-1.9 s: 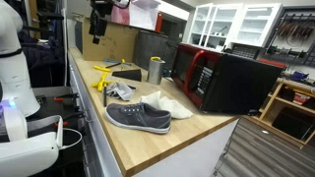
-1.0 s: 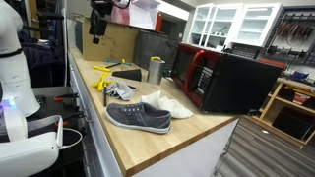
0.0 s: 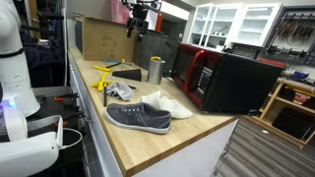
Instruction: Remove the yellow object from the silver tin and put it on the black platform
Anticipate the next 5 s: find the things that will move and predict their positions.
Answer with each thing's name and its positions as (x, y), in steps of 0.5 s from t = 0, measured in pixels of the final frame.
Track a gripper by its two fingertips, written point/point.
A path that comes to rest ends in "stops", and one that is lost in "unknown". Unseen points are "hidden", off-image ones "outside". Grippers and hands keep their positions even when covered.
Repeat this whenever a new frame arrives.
yellow T-handle hex key: (155, 64) (155, 64) (155, 64) (155, 64) (155, 64) (155, 64) (155, 64) (155, 63) (155, 63) (153, 54) (150, 47)
gripper: (139, 42)/(129, 38) (159, 45)/(148, 43) (161, 45)/(151, 43) (161, 45)/(151, 43) (160, 52)/(150, 49) (158, 57)/(148, 54) (158, 59)/(151, 57) (156, 59)/(153, 58) (155, 59)/(154, 59) (153, 52)/(151, 52) (149, 42)/(147, 42)

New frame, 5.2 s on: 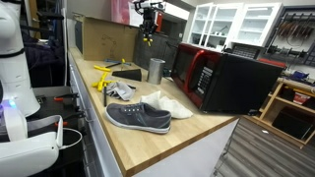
yellow T-handle hex key: (149, 44) (151, 44) (154, 50) (155, 56) (155, 62) (155, 64) stops
gripper: (148, 41)/(146, 41) (150, 41)/(148, 41) (154, 47)/(152, 47) (156, 53)/(155, 52) (155, 59)/(154, 58) (157, 60)/(155, 59) (160, 61)/(154, 56) (162, 57)/(153, 53) (160, 58)/(153, 55) (159, 61)/(154, 59) (157, 61)/(155, 60)

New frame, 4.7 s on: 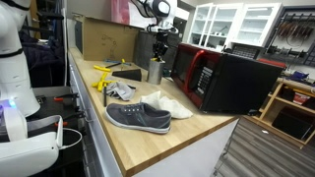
yellow T-handle hex key: (156, 64) (156, 63) (157, 57) (154, 49) (147, 49) (139, 50) (134, 51) (133, 54) (131, 56) (129, 58) (127, 60)
gripper: (158, 61)/(155, 60) (157, 61)/(155, 60) (157, 54)/(156, 54) (156, 44)/(154, 44) (147, 36)/(145, 36) (140, 43)/(138, 42) (134, 48)/(132, 48) (134, 51)/(132, 51) (135, 54)/(132, 54) (131, 55)/(129, 54) (129, 57)/(127, 57)

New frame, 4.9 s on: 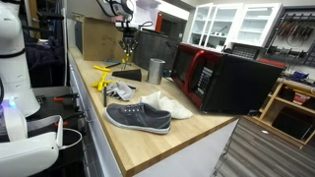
gripper: (129, 56)/(127, 56) (129, 58)/(126, 58) (129, 59)/(127, 58) (129, 59)/(127, 59) (129, 59)/(123, 59) (131, 54)/(118, 54) (129, 53)/(119, 51) (131, 54)/(129, 53) (130, 54)/(130, 54) (130, 57)/(130, 57) (129, 58)/(129, 58)

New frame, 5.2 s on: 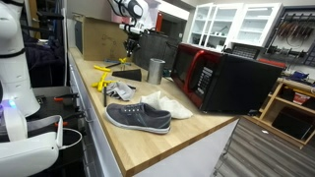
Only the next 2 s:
gripper: (129, 57)/(129, 57) (130, 54)/(130, 54) (136, 50)/(136, 50) (136, 54)/(135, 53) (134, 51)/(129, 49)

